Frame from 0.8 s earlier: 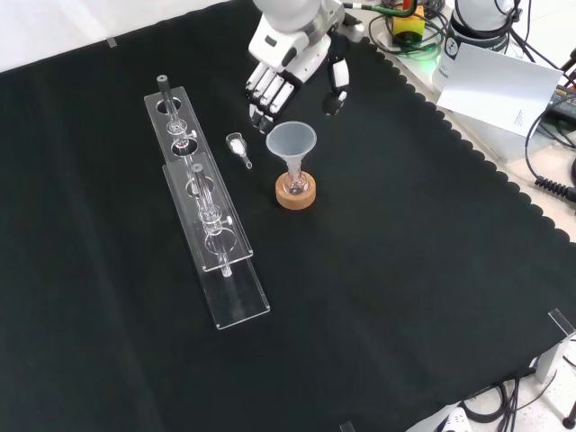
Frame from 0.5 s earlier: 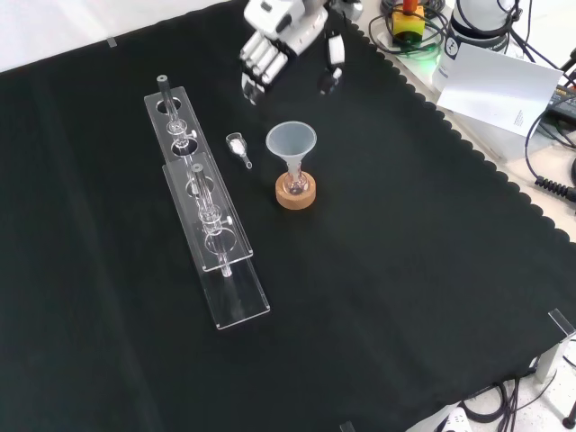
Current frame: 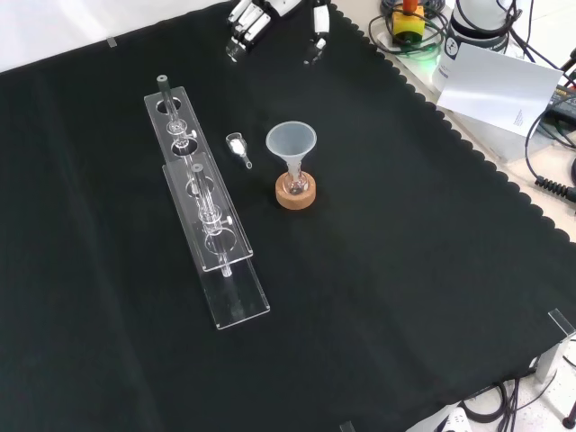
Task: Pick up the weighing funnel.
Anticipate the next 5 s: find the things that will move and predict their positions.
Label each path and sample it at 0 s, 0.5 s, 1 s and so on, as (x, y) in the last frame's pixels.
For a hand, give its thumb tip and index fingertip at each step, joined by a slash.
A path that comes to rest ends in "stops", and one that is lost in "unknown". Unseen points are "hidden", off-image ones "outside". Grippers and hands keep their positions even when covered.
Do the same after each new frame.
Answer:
five-fingered robot hand: (309, 61)/(234, 59) (297, 74)/(226, 74) (285, 86)/(218, 88) (274, 98)/(210, 103) (270, 107)/(209, 114) (268, 117)/(210, 125) (267, 128)/(214, 136) (265, 133)/(219, 141) (265, 137)/(222, 146) (264, 140)/(221, 148) (263, 142)/(222, 148)

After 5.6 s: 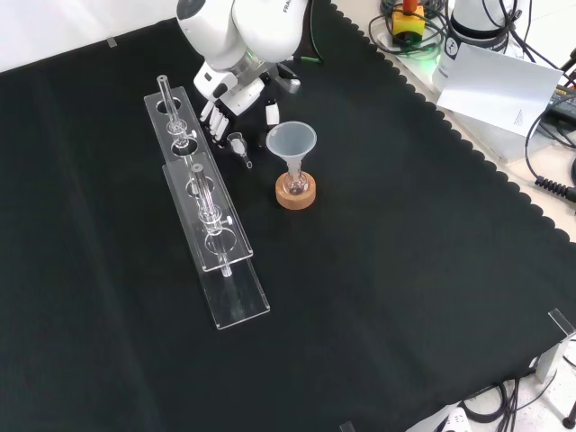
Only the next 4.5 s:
glass weighing funnel with white powder: (239, 148) (240, 148) (241, 147) (241, 141) (241, 135) (243, 130) (246, 125) (247, 120) (251, 115) (253, 105)
five-fingered robot hand: (261, 144)/(222, 148) (260, 144)/(223, 148) (258, 146)/(224, 149) (258, 142)/(225, 142) (257, 138)/(226, 135) (258, 132)/(228, 129) (260, 127)/(230, 124) (262, 122)/(231, 119) (265, 117)/(235, 114) (267, 108)/(237, 104)

